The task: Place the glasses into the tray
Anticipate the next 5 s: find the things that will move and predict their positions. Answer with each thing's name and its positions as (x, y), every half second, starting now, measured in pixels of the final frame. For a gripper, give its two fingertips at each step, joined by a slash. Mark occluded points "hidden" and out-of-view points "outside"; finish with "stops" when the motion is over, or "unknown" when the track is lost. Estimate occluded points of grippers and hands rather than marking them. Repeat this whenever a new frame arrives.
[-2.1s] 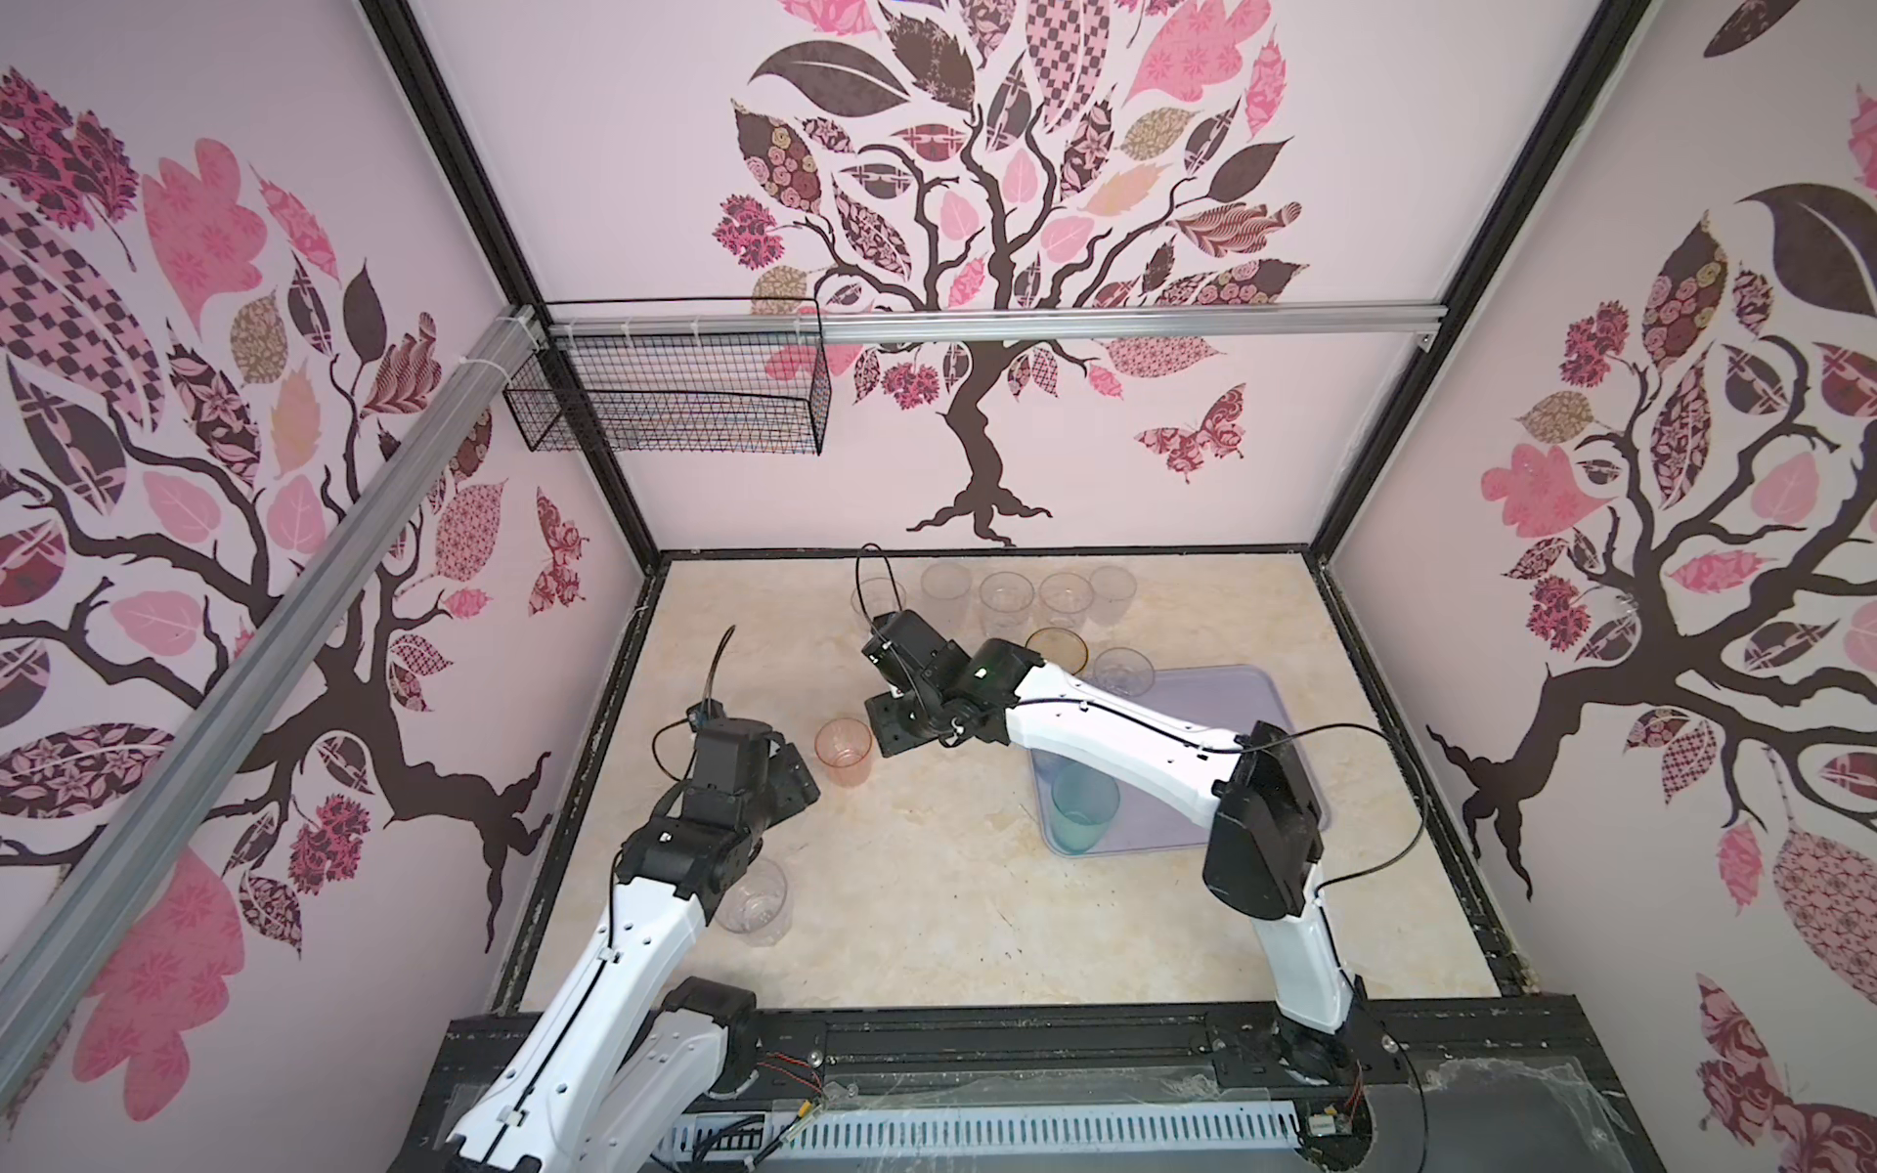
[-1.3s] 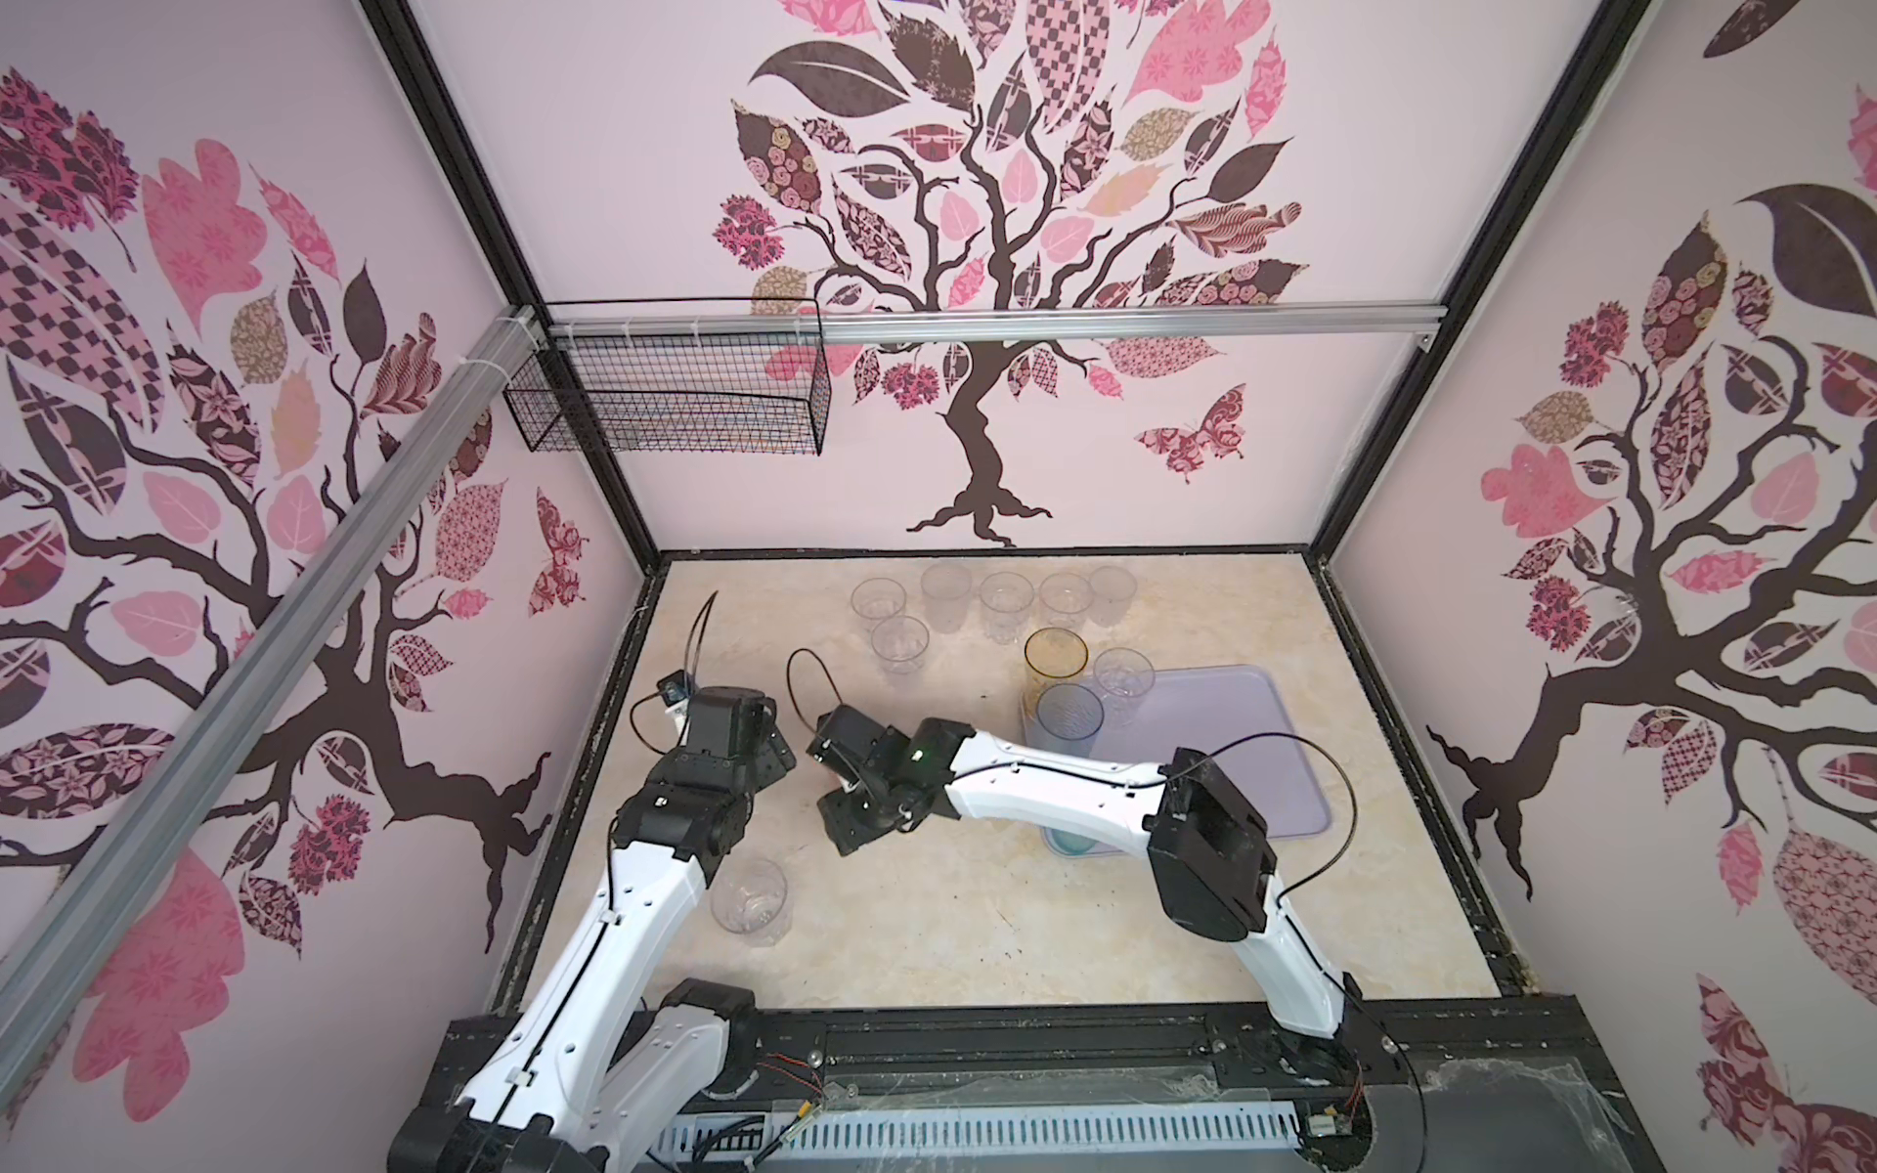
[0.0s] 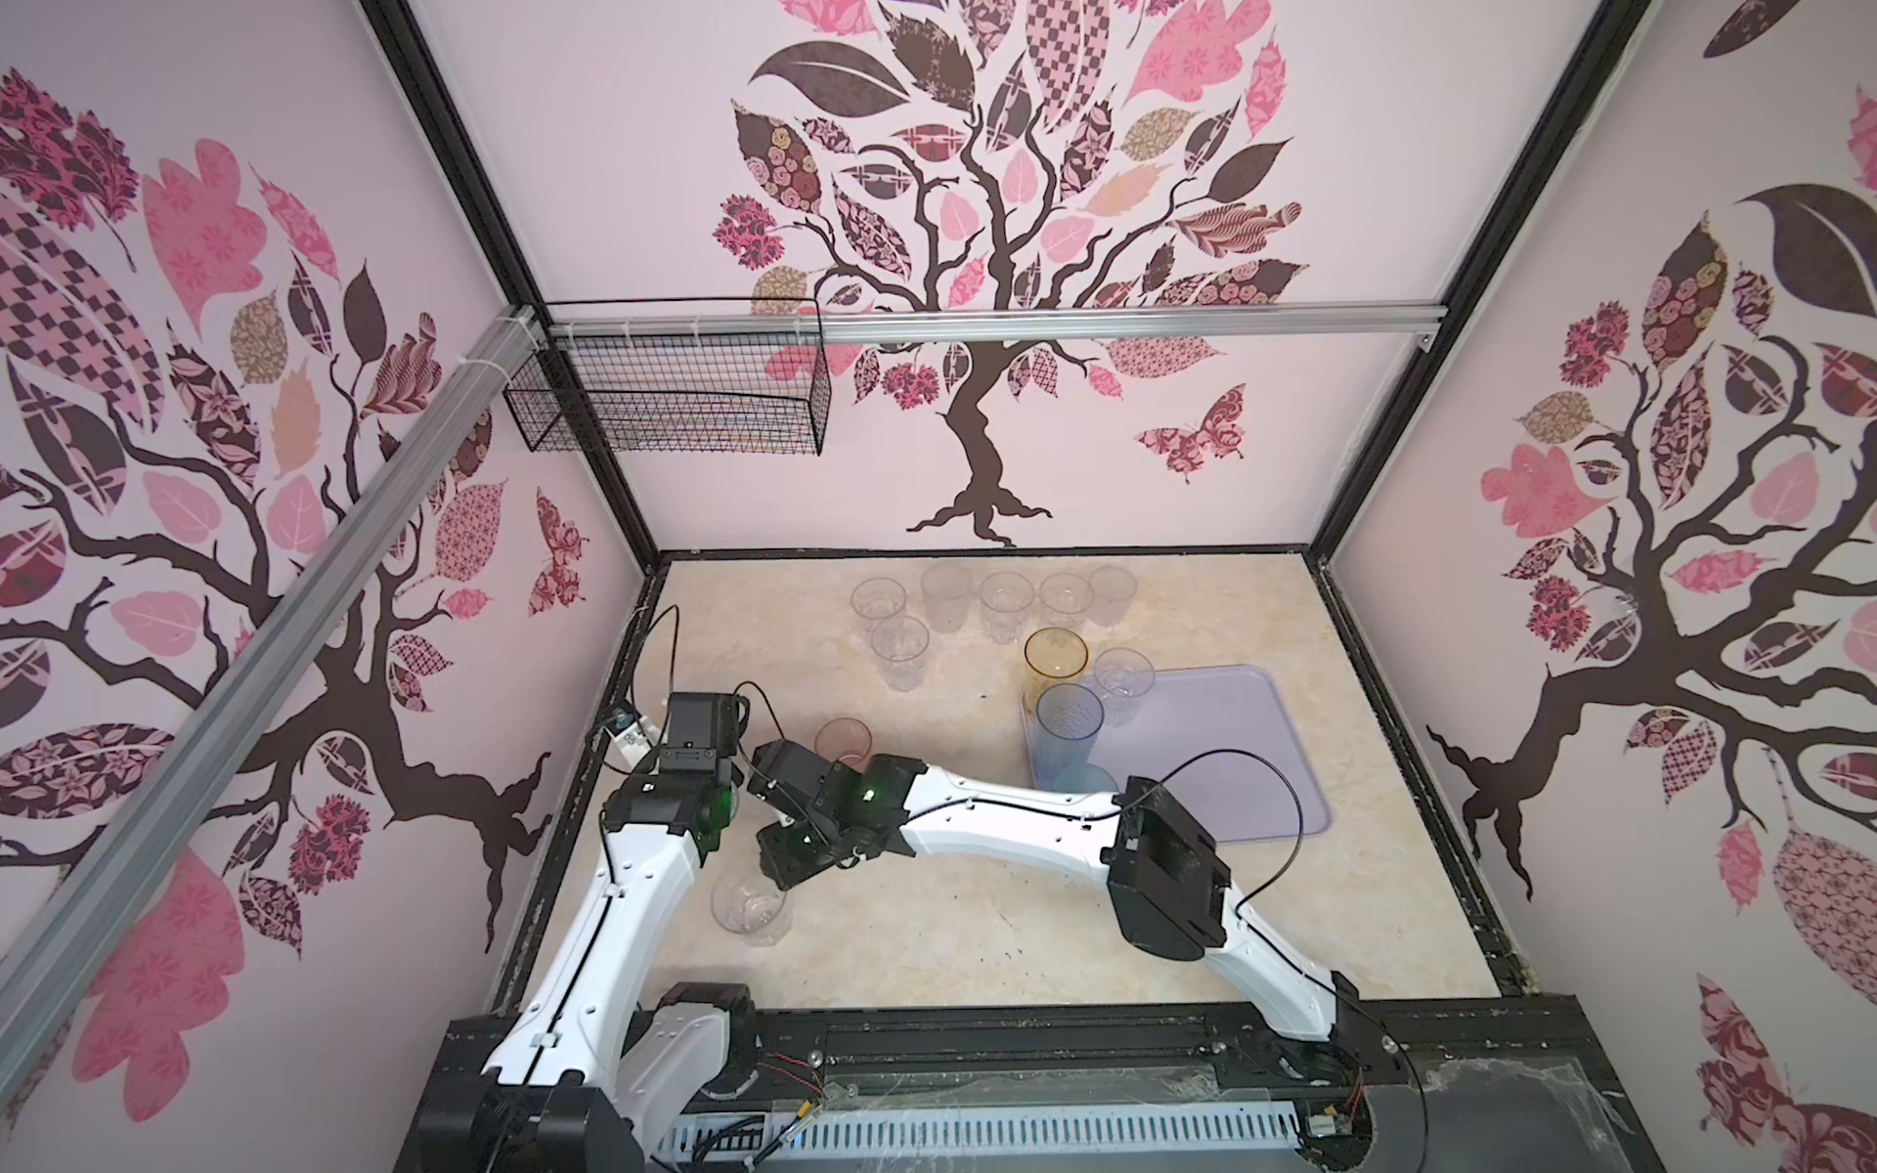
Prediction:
clear glass: (751, 897) (749, 897) (765, 891) (823, 864) (947, 769) (1109, 673) (1154, 723) (1134, 742) (1133, 742) hidden hidden
robot's left gripper: (649, 802)/(696, 764) (649, 802)/(696, 763) (649, 801)/(696, 761) (670, 787)/(723, 750) (725, 705)/(783, 678) (883, 690)/(948, 701) (940, 734)/(1003, 757) (940, 753)/(1001, 779) (935, 748)/(997, 772) (901, 725)/(966, 741) (787, 732)/(853, 724)
robot's right gripper: (761, 871)/(784, 859) (770, 863)/(786, 854) (783, 866)/(791, 861) (840, 861)/(843, 859) (960, 755)/(964, 753) (1199, 643)/(1204, 643) (1196, 737)/(1200, 737) (1164, 740)/(1168, 740) (1155, 738)/(1167, 738) (1161, 698)/(1189, 698) (1057, 739)/(1088, 737)

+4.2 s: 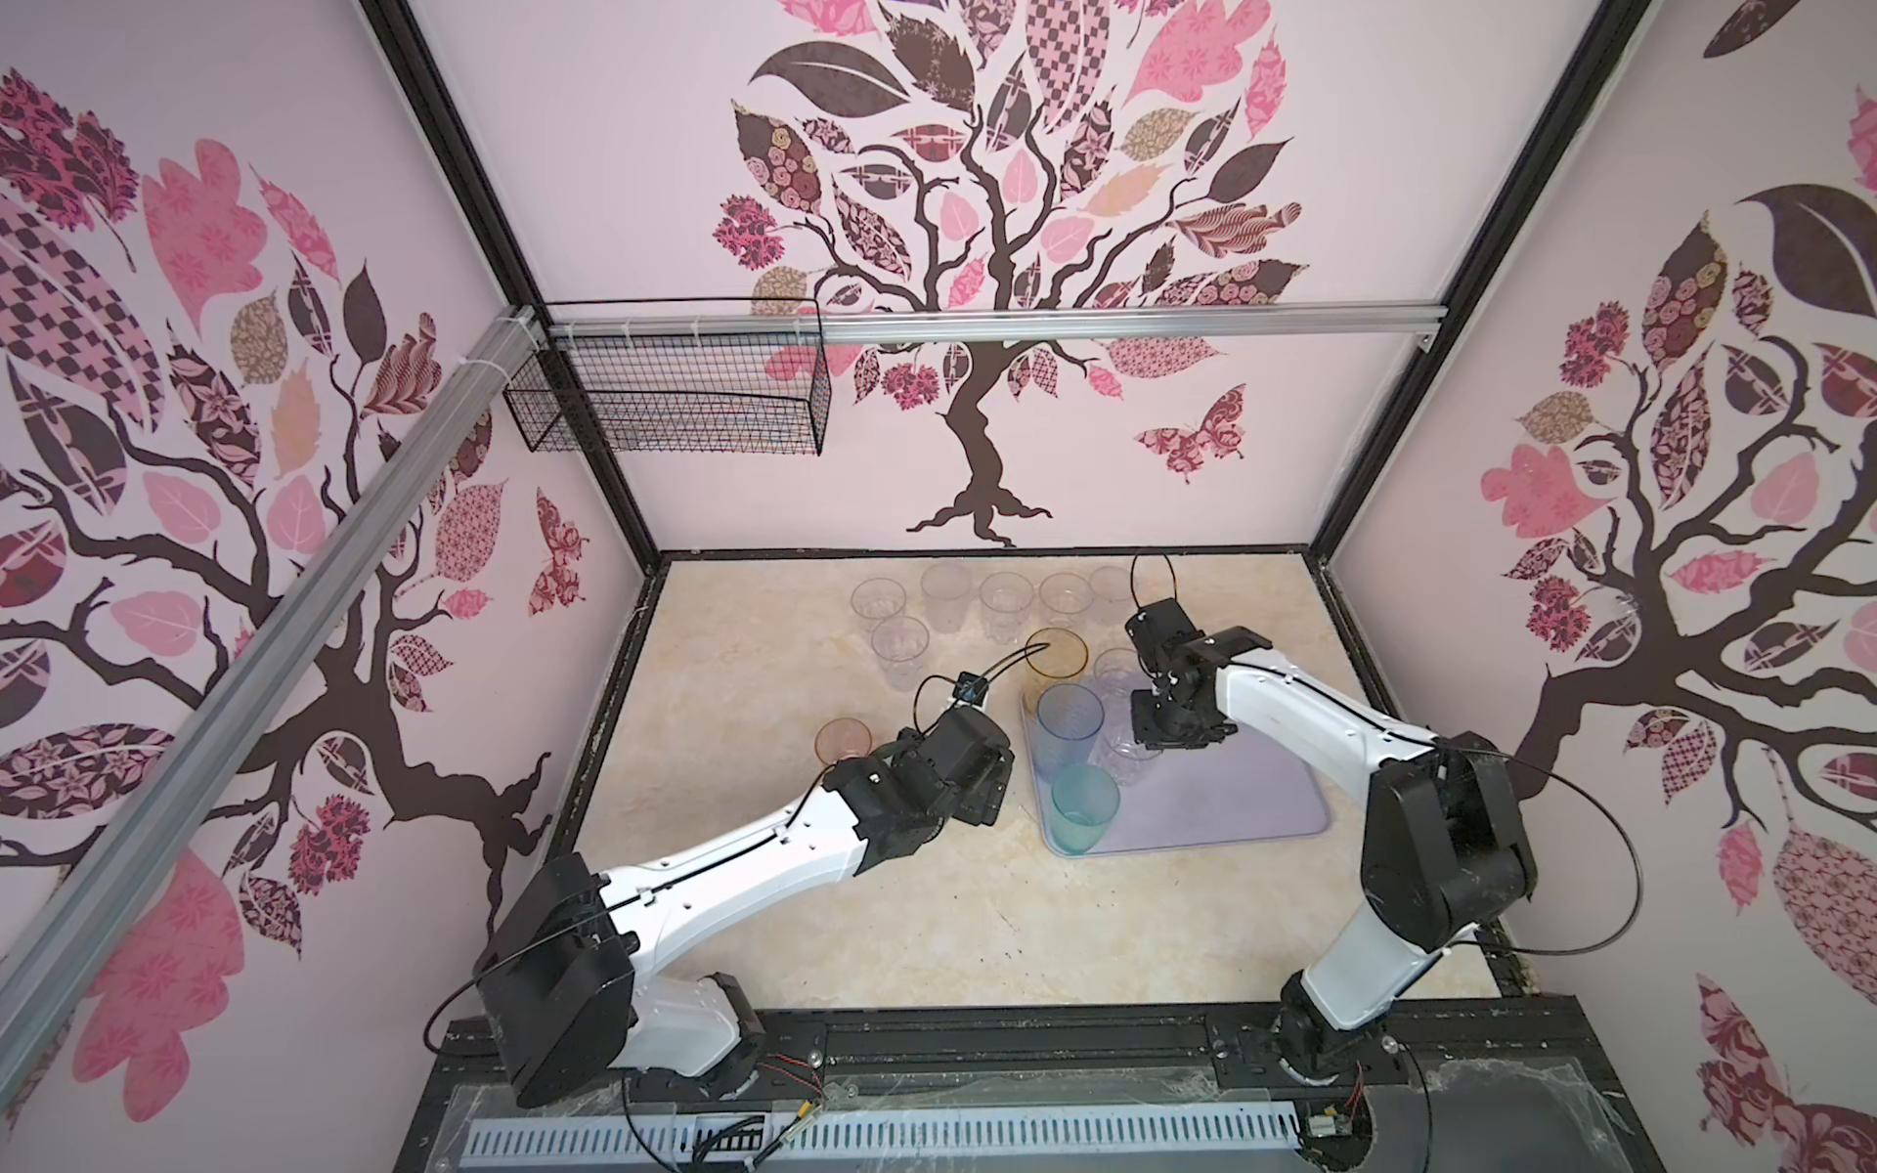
clear glass: (900, 651) (900, 651) (900, 651) (900, 651) (900, 651) (899, 653) (896, 658) (881, 670) (968, 653) (1066, 679) (1122, 749)
robot's left gripper: (933, 748)/(995, 771) (854, 709)/(921, 715) (770, 737)/(835, 723) (737, 770)/(799, 742) (751, 770)/(811, 742) (755, 769)/(815, 741) (758, 768)/(817, 741) (757, 768)/(816, 741) (759, 760)/(820, 741) (909, 757)/(973, 774) (923, 758)/(987, 776)
robot's right gripper: (1154, 737)/(1175, 737) (1134, 703)/(1164, 703) (1024, 755)/(1054, 751) (944, 719)/(974, 713) (900, 640)/(934, 636) (907, 641)/(938, 639) (911, 643)/(927, 641) (905, 668)/(911, 667) (968, 643)/(972, 642) (1185, 692)/(1190, 692) (1201, 785)/(1206, 785)

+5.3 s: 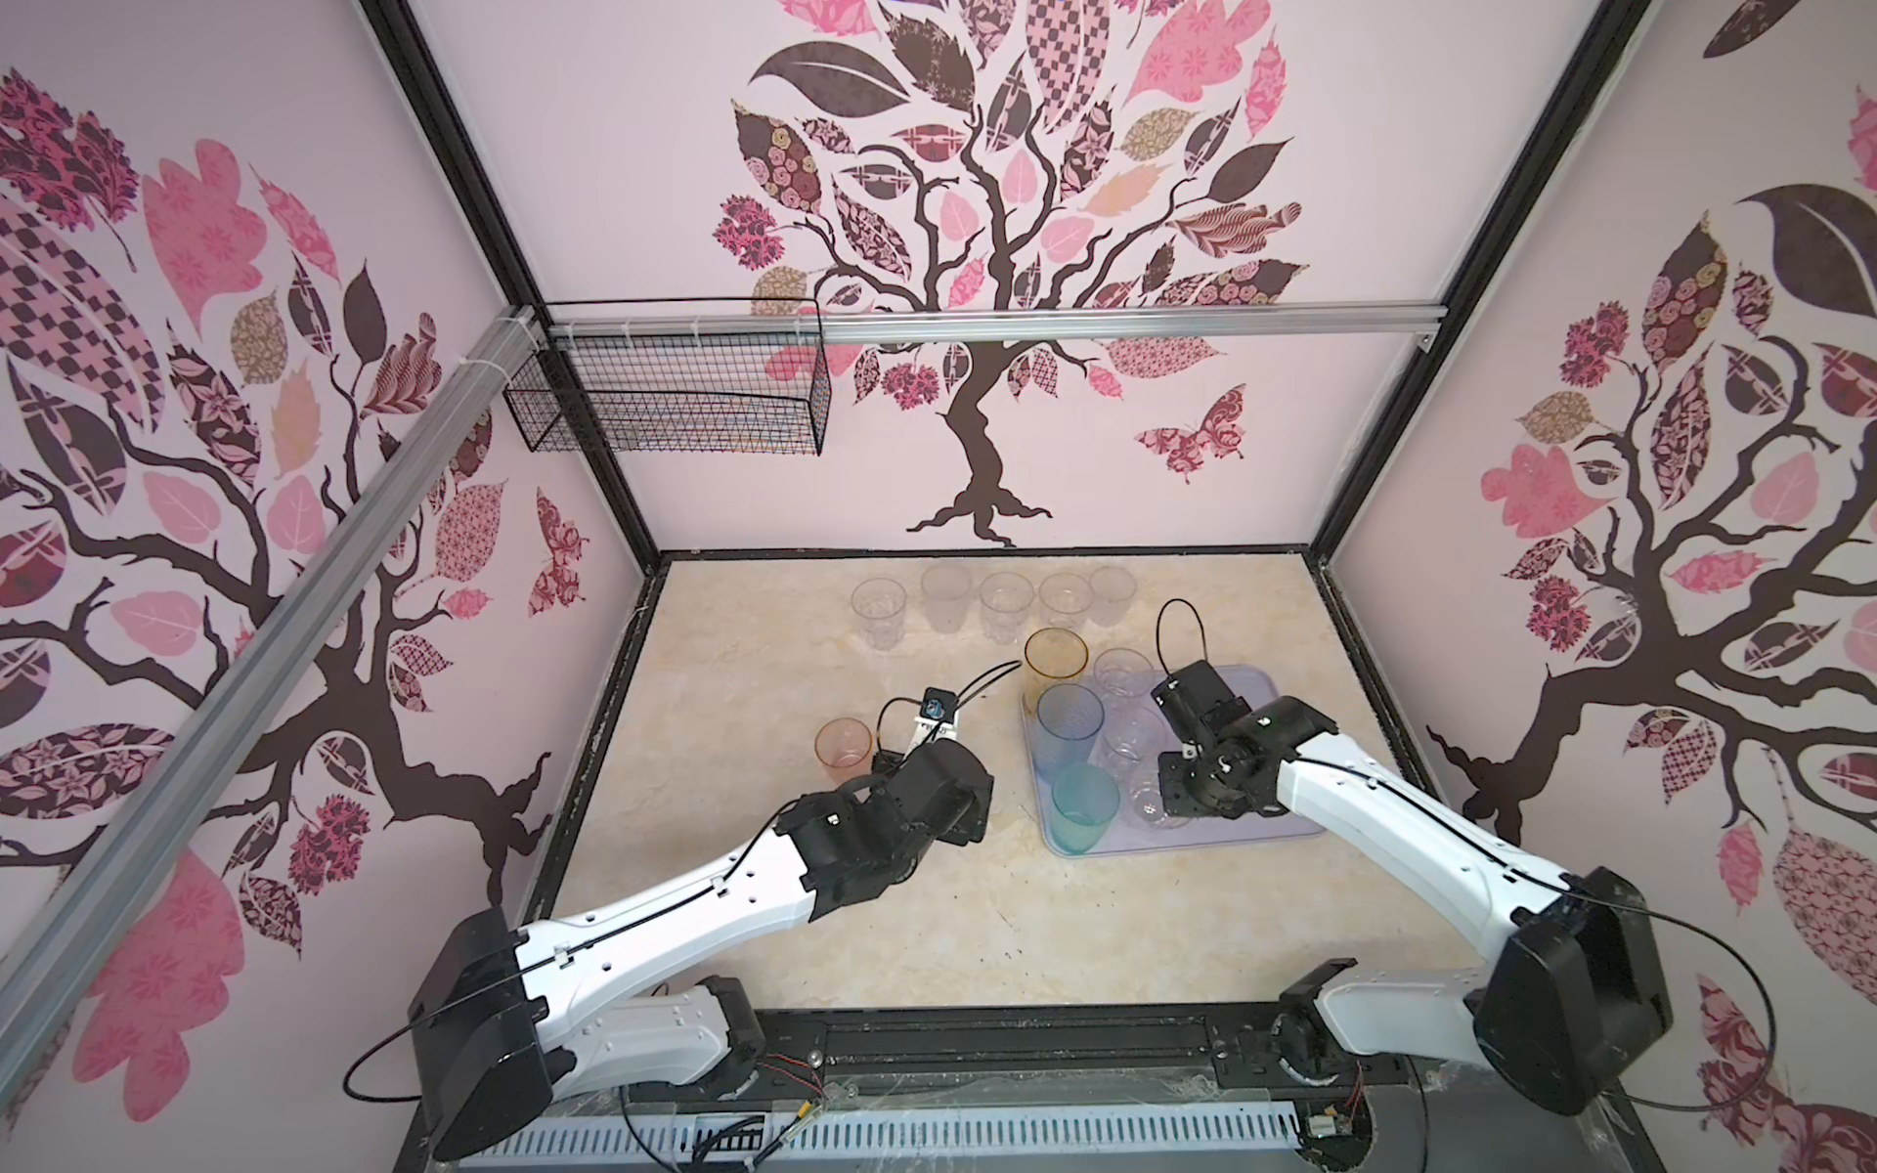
robot's left gripper: (919, 762)/(984, 780) (916, 763)/(982, 780) (912, 762)/(979, 779) (864, 743)/(933, 752) (845, 750)/(915, 758) (819, 680)/(877, 673) (835, 612)/(877, 605) (832, 610)/(867, 605) (841, 606)/(857, 604) (850, 601)/(854, 601) (835, 614)/(838, 613)
robot's right gripper: (1185, 798)/(1191, 798) (1173, 813)/(1182, 813) (1161, 806)/(1184, 806) (1153, 795)/(1189, 795) (1151, 762)/(1189, 764) (1132, 725)/(1170, 731) (1118, 719)/(1154, 725) stops

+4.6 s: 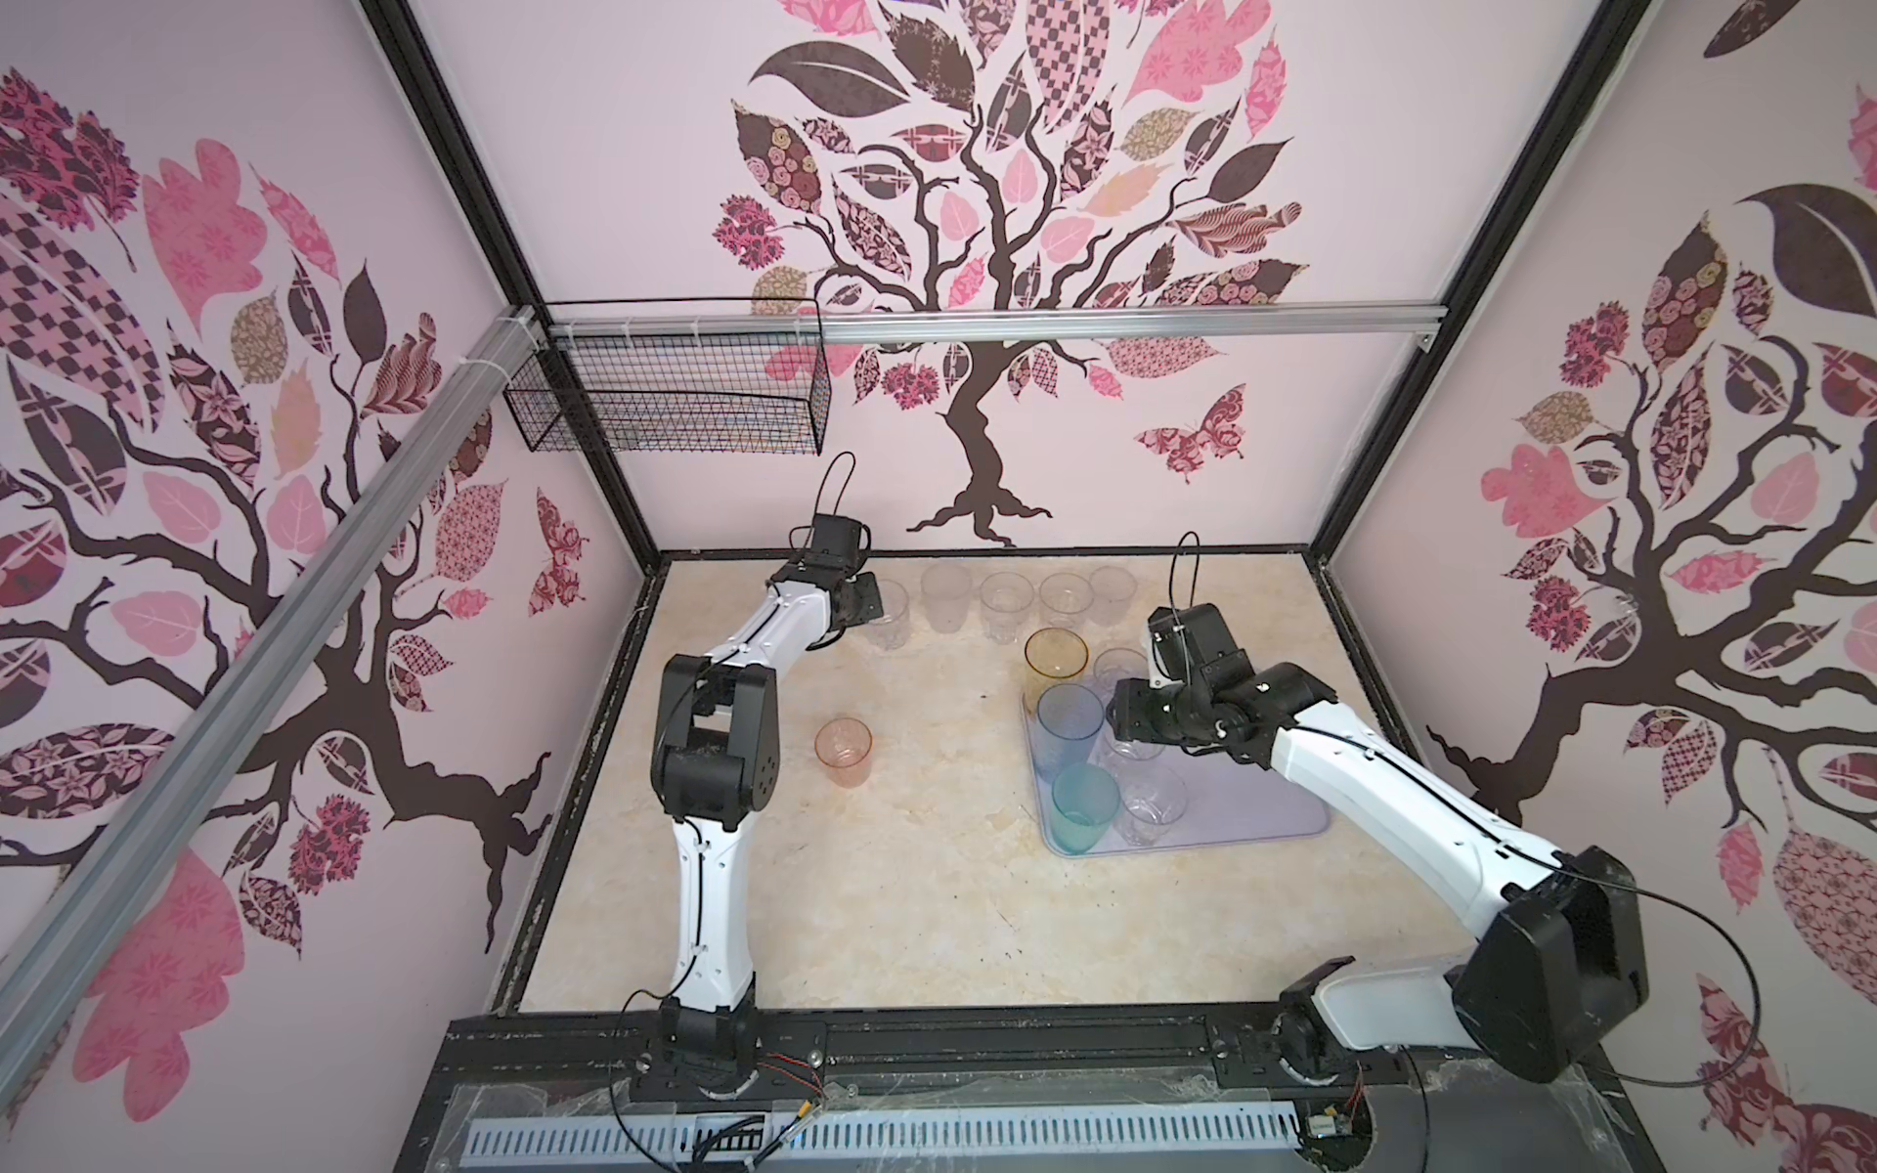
clear glass: (886, 616) (884, 603) (883, 589) (1037, 601) (1115, 630) (1122, 663) (1120, 672) (1168, 643) (1218, 631) (1200, 668) (1189, 688)
robot's left gripper: (850, 604)/(853, 603) (832, 609)/(834, 608) (844, 590)/(846, 589) (1015, 560)/(1018, 560) (1078, 604)/(1081, 605) (1091, 615)/(1094, 616) (1103, 619)/(1112, 623) (1064, 569)/(1107, 587) (945, 647)/(984, 660) stops
robot's right gripper: (1107, 713)/(1143, 717) (1111, 715)/(1147, 719) (1113, 710)/(1150, 715) (1174, 669)/(1207, 686) (1171, 610)/(1199, 629) (1137, 625)/(1163, 638) (1154, 650)/(1162, 651) (1196, 606)/(1200, 608) (1245, 645)/(1249, 647) (1226, 684)/(1230, 685) (1216, 686)/(1223, 687)

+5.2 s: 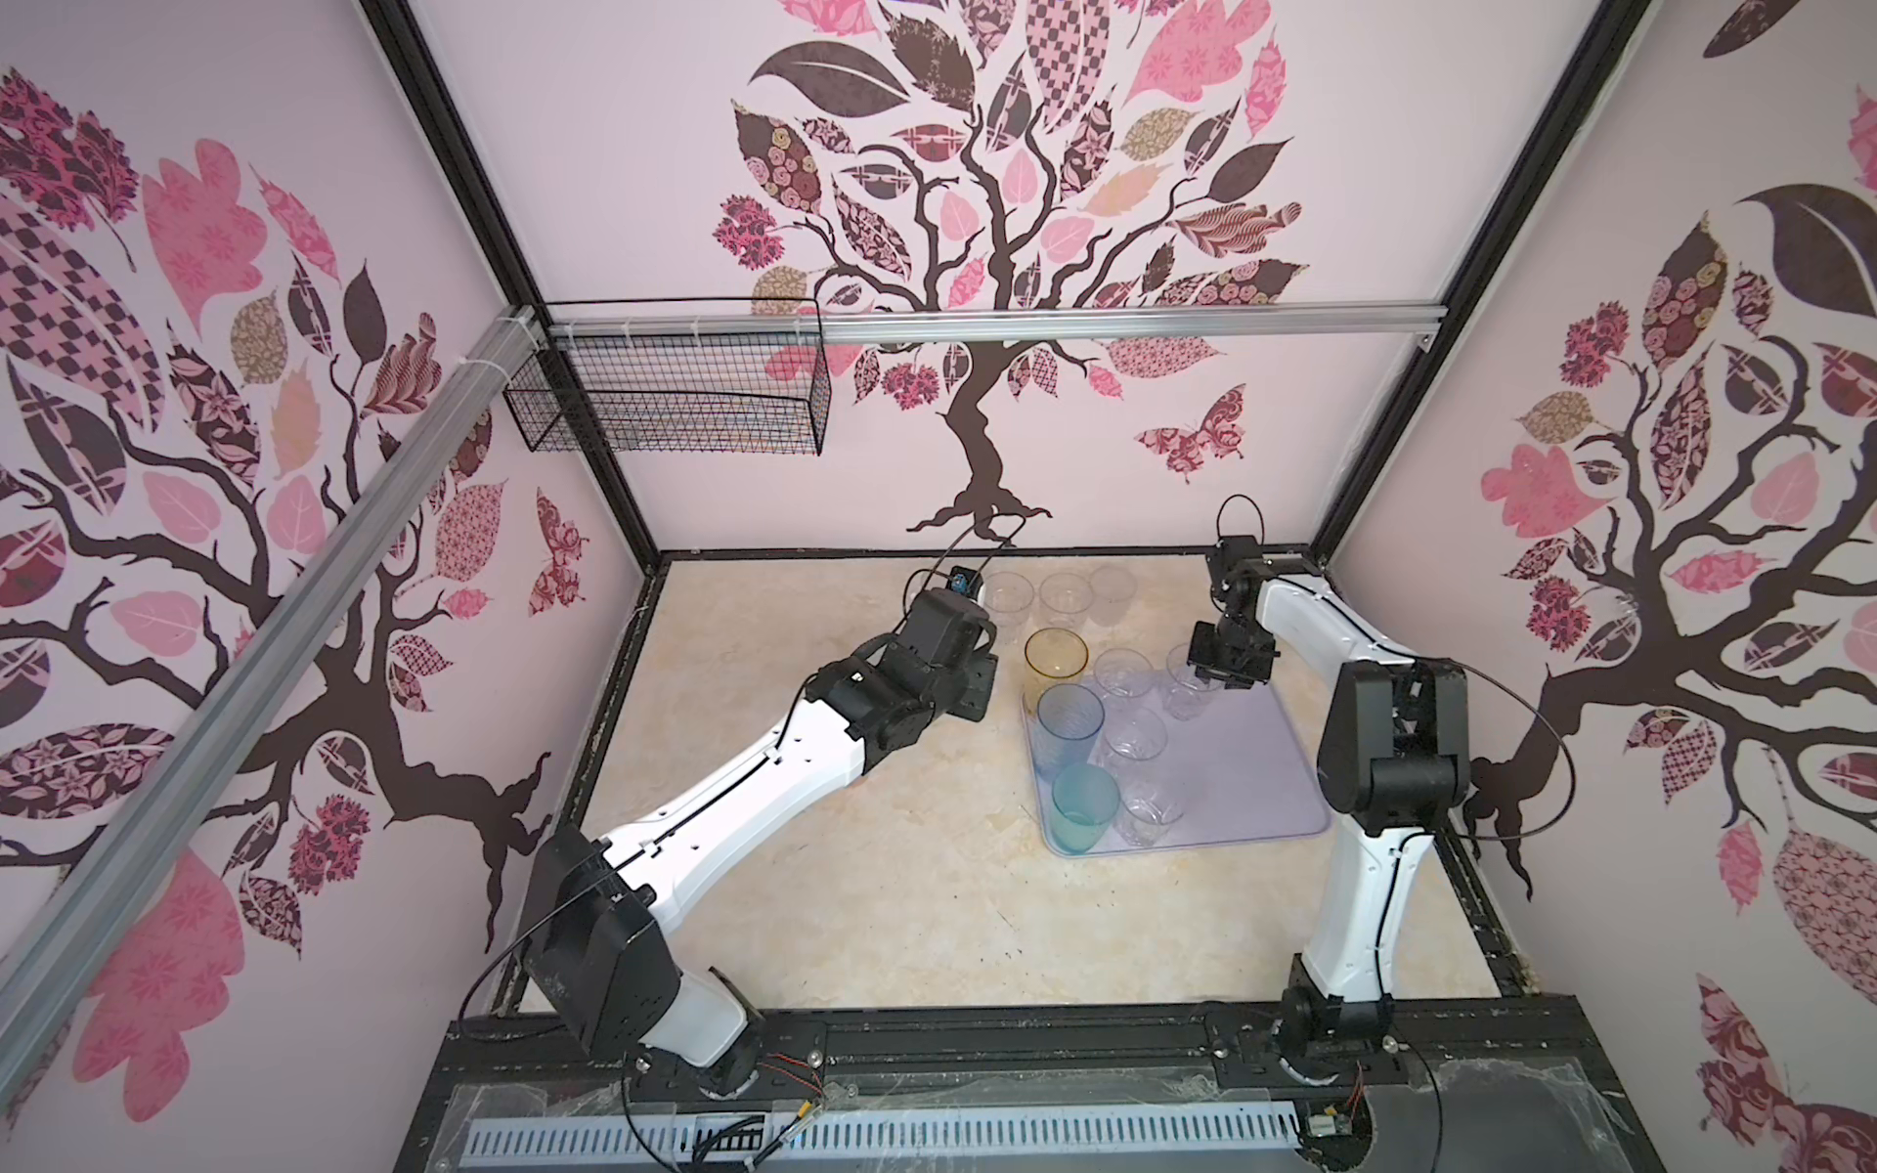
clear glass: (1006, 604) (1006, 604) (1006, 604) (1006, 604) (1006, 604) (1004, 606) (999, 610) (985, 592) (999, 551) (1068, 584) (1156, 672)
robot's left gripper: (948, 656)/(987, 668) (909, 642)/(949, 648) (859, 659)/(895, 651) (863, 666)/(899, 659) (865, 669)/(901, 661) (868, 672)/(903, 664) (869, 672)/(904, 665) (863, 672)/(899, 665) (846, 651)/(885, 646) (941, 644)/(983, 656) (1021, 685)/(1060, 708)
robot's right gripper: (1204, 679)/(1224, 685) (1198, 628)/(1233, 635) (1126, 547)/(1159, 555) (1024, 556)/(1057, 560) (973, 585)/(1004, 585) (967, 603)/(996, 600) (971, 602)/(984, 601) (968, 594)/(973, 594) (985, 508)/(990, 508) (1105, 548)/(1110, 548) (1247, 691)/(1253, 692)

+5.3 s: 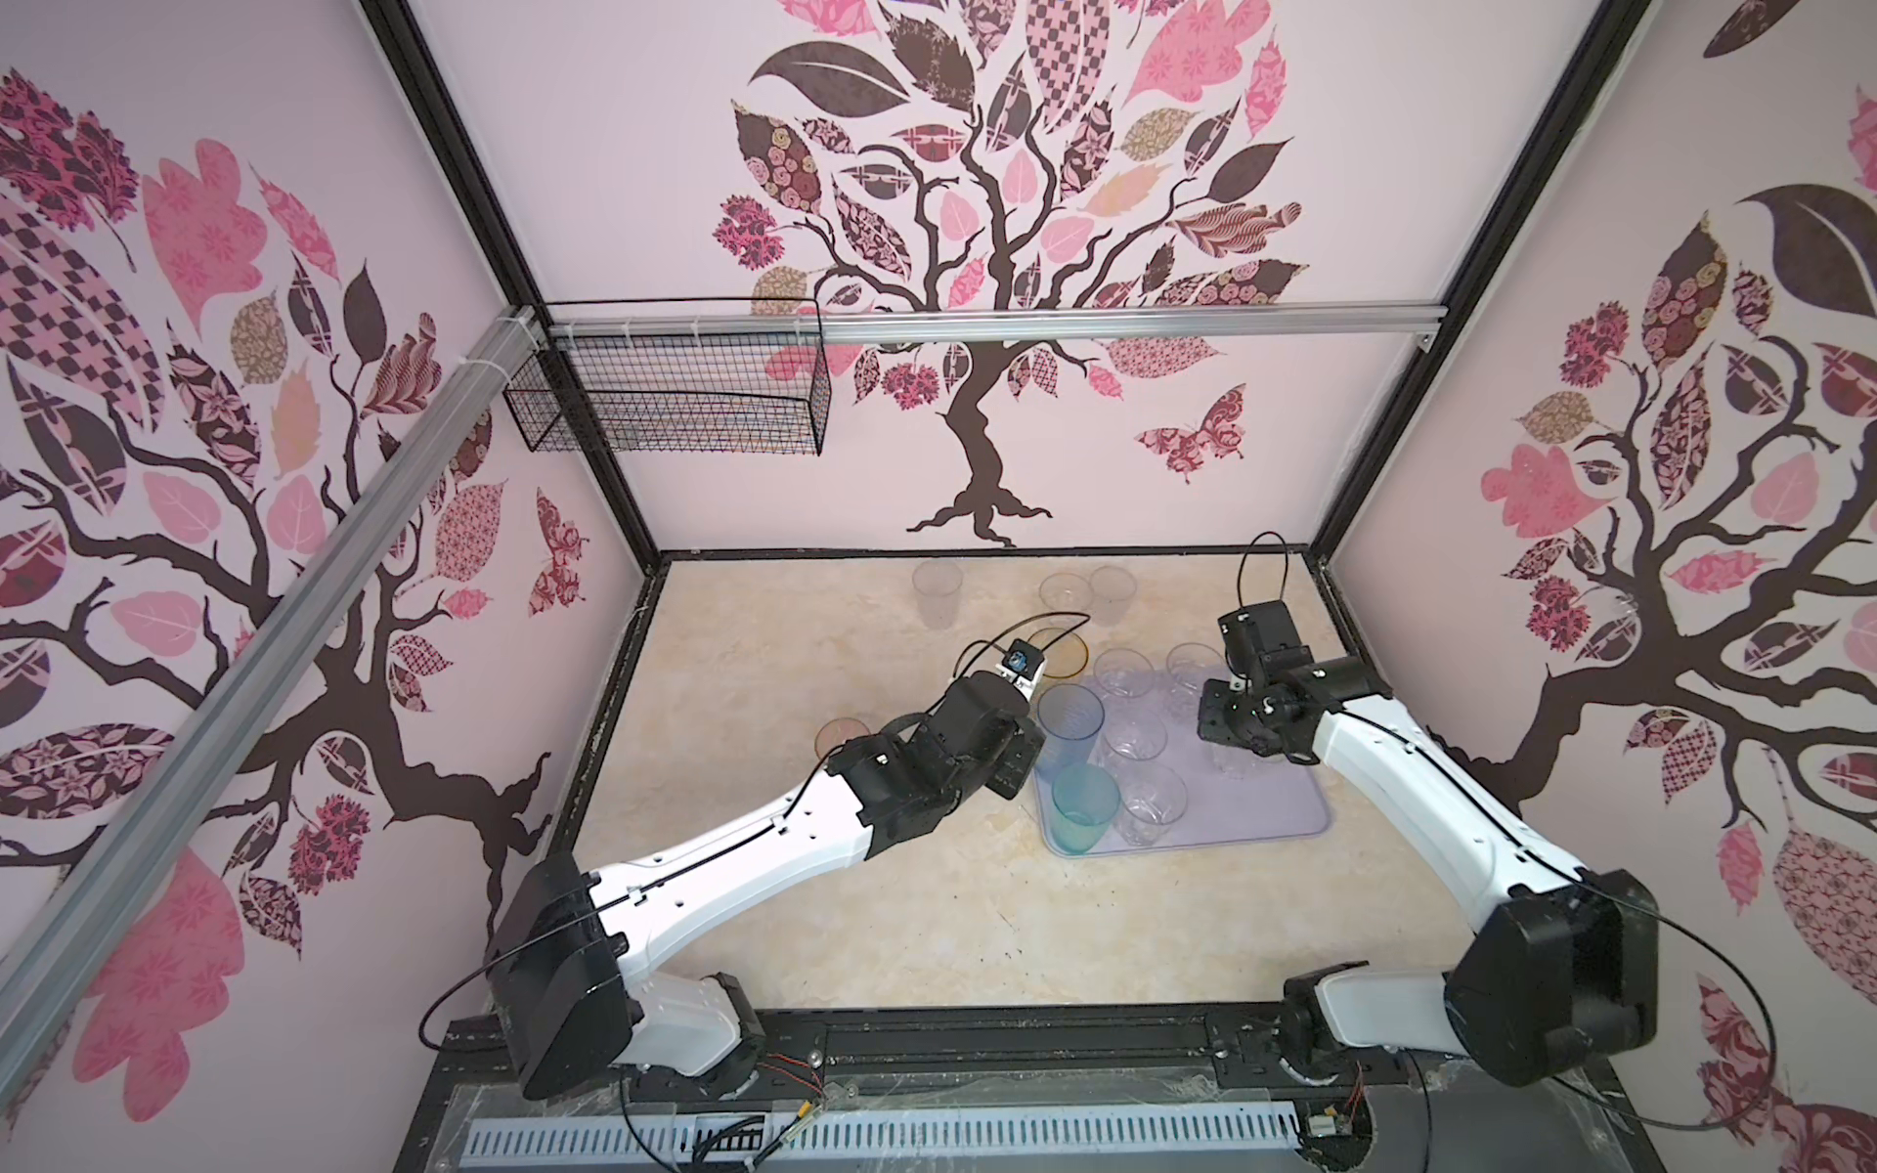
clear glass: (1065, 601) (1065, 601) (1065, 601) (1065, 601) (1065, 601) (1065, 601) (1059, 600) (1052, 599) (1042, 588) (1020, 551) (1038, 589)
robot's left gripper: (997, 709)/(1036, 733) (955, 723)/(994, 739) (957, 722)/(996, 738) (944, 716)/(983, 731) (856, 677)/(898, 678) (884, 704)/(923, 704) (893, 721)/(931, 721) (893, 720)/(930, 721) (892, 720)/(930, 721) (884, 704)/(922, 705) (875, 630)/(918, 632)
robot's right gripper: (1222, 723)/(1227, 724) (1193, 715)/(1197, 716) (1181, 712)/(1185, 713) (1172, 680)/(1202, 686) (1085, 563)/(1119, 568) (1035, 555)/(1070, 557) (1025, 601)/(1057, 601) (1025, 596)/(1034, 596) (1011, 580)/(1016, 580) (1012, 517)/(1016, 518) (1055, 570)/(1059, 571)

